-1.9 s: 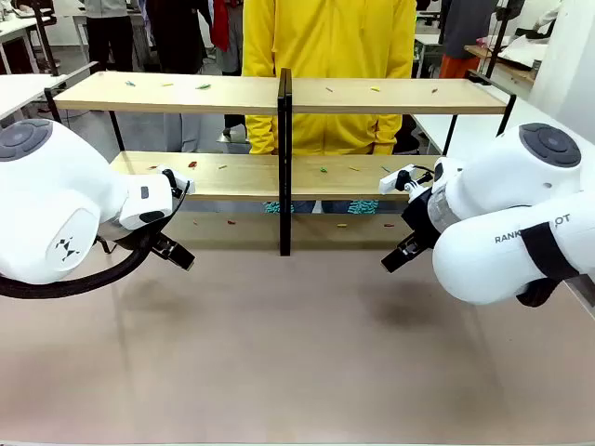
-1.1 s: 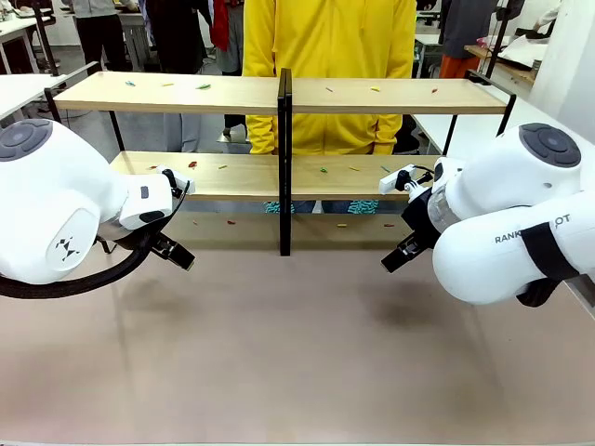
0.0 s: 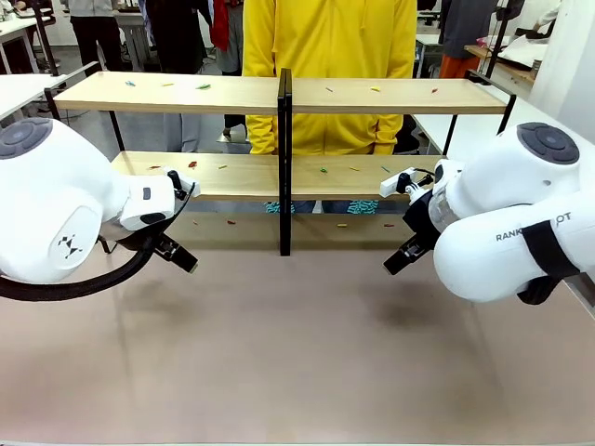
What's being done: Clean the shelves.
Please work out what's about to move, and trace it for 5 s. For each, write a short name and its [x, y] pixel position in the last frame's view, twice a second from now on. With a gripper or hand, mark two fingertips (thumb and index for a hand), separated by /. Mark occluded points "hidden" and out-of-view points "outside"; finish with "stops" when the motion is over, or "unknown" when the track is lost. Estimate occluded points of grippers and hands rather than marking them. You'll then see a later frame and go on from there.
turquoise microfiber duster: [363, 204] [363, 204] [354, 196] [349, 136] [331, 33] hidden hidden hidden [405, 17] [403, 22] [399, 28]
hand on the right: outside outside [368, 161]/[369, 172] [365, 119]/[363, 138] [352, 29]/[337, 48] [356, 3]/[348, 10] [368, 2]/[362, 5] [371, 11]/[364, 17] [370, 21]/[364, 31] [369, 24]/[362, 35] [367, 25]/[360, 35]
robot's left gripper: [196, 268]/[165, 246] [121, 170]/[91, 146] [77, 133]/[26, 124] [110, 110]/[52, 106] [131, 102]/[73, 95] [137, 108]/[80, 101] [137, 109]/[80, 102] [138, 111]/[81, 104] stops
robot's right gripper: [418, 246]/[388, 267] [482, 165]/[443, 187] [503, 144]/[449, 158] [501, 124]/[440, 136] [499, 125]/[440, 135] [497, 120]/[439, 129] [490, 105]/[432, 107] [482, 96]/[423, 98] [484, 95]/[425, 97] [484, 95]/[424, 97] [483, 111]/[443, 88]

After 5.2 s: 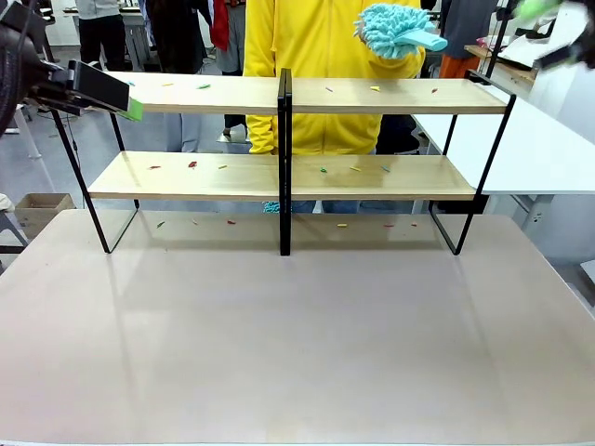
turquoise microfiber duster: [276, 204] [276, 204] [276, 204] [276, 204] [277, 204] [279, 204] [280, 204] [275, 205] [264, 205] [253, 205] [278, 198]
hand on the left: outside outside outside outside outside outside outside outside outside [274, 208]/[269, 215] [291, 192]/[286, 199]
hand on the right: [366, 26]/[359, 35] [367, 24]/[360, 34] [365, 24]/[358, 34] [366, 24]/[358, 34] [368, 25]/[360, 35] [370, 25]/[363, 36] [372, 26]/[366, 36] [374, 65]/[370, 74] [375, 130]/[376, 138] [376, 195]/[381, 202] [362, 189]/[366, 197]
robot's right gripper: [538, 58]/[524, 2] [474, 99]/[454, 49] [428, 70]/[412, 17] [424, 80]/[406, 28] [428, 61]/[419, 2] [405, 50]/[401, 24] [402, 42]/[401, 35] [404, 43]/[402, 36] [470, 45]/[468, 36] outside outside

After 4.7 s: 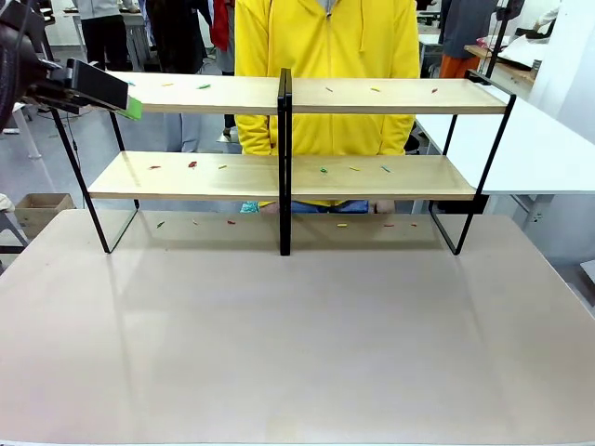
turquoise microfiber duster: hidden hidden hidden hidden hidden [586, 2] [584, 28] [582, 54] [578, 118] [570, 240] [543, 289]
turquoise microfiber duster: [250, 205] [296, 193] [322, 182] [318, 172] [321, 26] [301, 43] [335, 50] [368, 58] [403, 65] [432, 69] [455, 72]
hand on the left: [274, 209]/[269, 216] [302, 180]/[297, 188] [316, 151]/[311, 161] [310, 122]/[304, 138] [290, 16]/[290, 27] [297, 26]/[290, 34] [327, 29]/[320, 38] [357, 33]/[350, 42] [386, 37]/[381, 46] [409, 40]/[405, 51] [427, 42]/[424, 54]
hand on the right: [375, 209]/[380, 216] [354, 175]/[357, 185] [349, 168]/[351, 179] [367, 201]/[370, 209] outside outside outside outside outside outside outside

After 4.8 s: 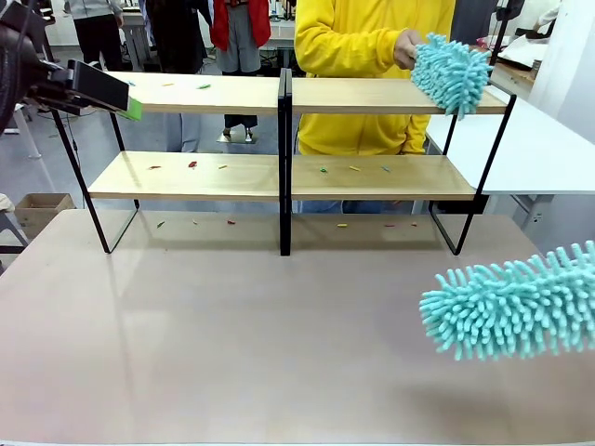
turquoise microfiber duster: [567, 299] [508, 274] [459, 253] [445, 232] [414, 189] [373, 183] [356, 178] [381, 175] [419, 168] [434, 166] [429, 171]
turquoise microfiber duster: [448, 72] [466, 72] [476, 72] [463, 68] [456, 50] [418, 80] [327, 183] [272, 204] hidden [266, 203] [273, 176]
hand on the left: [423, 41]/[419, 54] [433, 42]/[430, 54] [436, 43]/[434, 54] [416, 39]/[413, 50] [403, 33]/[401, 43] [371, 69]/[370, 77] [335, 132]/[328, 139] outside [262, 201]/[256, 210] [263, 194]/[258, 205] [258, 144]/[252, 151]
hand on the right: outside outside outside outside outside outside outside outside [369, 205]/[375, 212] [364, 202]/[368, 208] [360, 200]/[361, 206]
robot's right gripper: outside outside [529, 280]/[528, 280] [485, 252]/[482, 252] [442, 218]/[437, 217] [387, 204]/[382, 203] [367, 211]/[362, 210] [394, 197]/[388, 195] [449, 191]/[443, 190] [475, 188]/[469, 187] [441, 199]/[435, 197]

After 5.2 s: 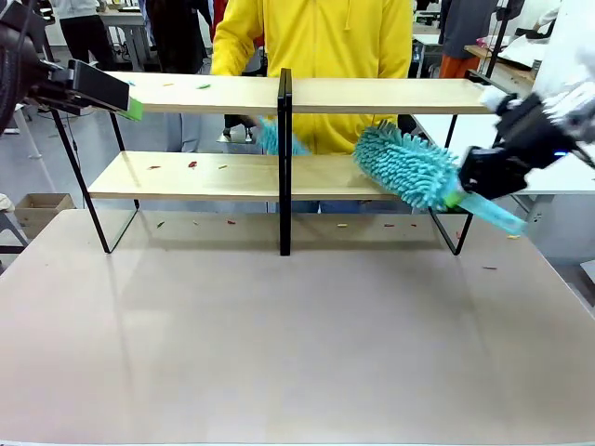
turquoise microfiber duster: [432, 177] [443, 191] [443, 191] [488, 192] [523, 150] [543, 72] [552, 55] [501, 107] [464, 177] [441, 188] [423, 173]
turquoise microfiber duster: [279, 143] [265, 7] [231, 51] [176, 44] [124, 40] [92, 50] [101, 51] [204, 49] [259, 168] hidden [266, 201]
small blue scrap: [130, 84] [130, 84] [130, 84] [130, 84] [130, 84] hidden [115, 281] stops
small yellow scrap: [167, 85] [167, 85] [167, 85] hidden hidden hidden [156, 280] stops
small green scrap: [204, 86] [204, 86] [204, 86] hidden hidden hidden [112, 295] stops
hand on the left: [256, 119]/[249, 125] [236, 10]/[236, 21] [232, 14]/[218, 21] [170, 7]/[159, 13] [133, 3]/[124, 7] outside [64, 5]/[55, 15] [155, 37]/[144, 48] outside [254, 204]/[248, 211] outside
robot's right gripper: [451, 205]/[446, 203] [453, 206]/[449, 204] [461, 212]/[456, 210] [494, 218]/[490, 216] outside [588, 103]/[591, 100] [580, 118]/[583, 115] [553, 161]/[554, 160] [504, 228]/[503, 227] [480, 220]/[477, 220] [444, 197]/[440, 196]

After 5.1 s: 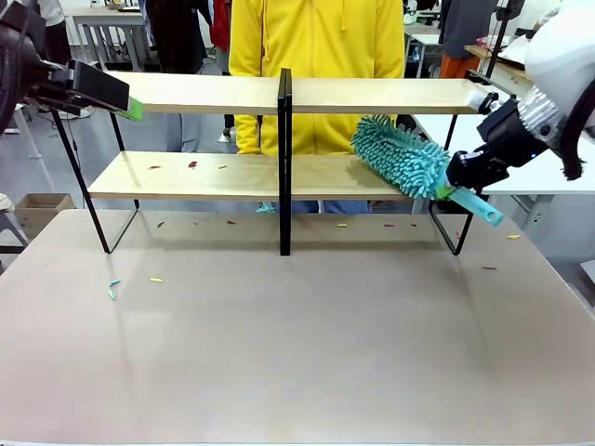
turquoise microfiber duster: [420, 168] [424, 170] [435, 168] [450, 167] [456, 167] [464, 168] [481, 189] [522, 191] hidden [581, 33] [582, 33]
turquoise microfiber duster: [266, 201] [246, 145] [251, 183] [205, 182] [201, 184] [181, 186] [156, 190] [153, 188] [200, 180] [245, 187] [263, 197]
small dark green scrap: [161, 224] [161, 224] [161, 224] [161, 224] [161, 224] [159, 224] hidden hidden [112, 227] stops
small pale scrap: [195, 222] [195, 222] [195, 222] hidden hidden hidden hidden hidden [110, 232] stops
small red scrap: [231, 222] [231, 222] [231, 222] hidden hidden hidden hidden hidden [116, 223] stops
hand on the left: outside [242, 111]/[234, 121] [250, 137]/[242, 141] [224, 138]/[216, 140] [220, 141]/[212, 142] [209, 144]/[202, 145] [196, 149]/[187, 150] [195, 150]/[185, 151] [223, 149]/[210, 150] [247, 156]/[235, 160] outside
robot's right gripper: [443, 196]/[439, 195] [446, 198]/[441, 197] [454, 199]/[449, 198] [465, 199]/[460, 197] [471, 197]/[465, 194] [471, 190]/[466, 187] [456, 204]/[452, 200] outside outside outside outside

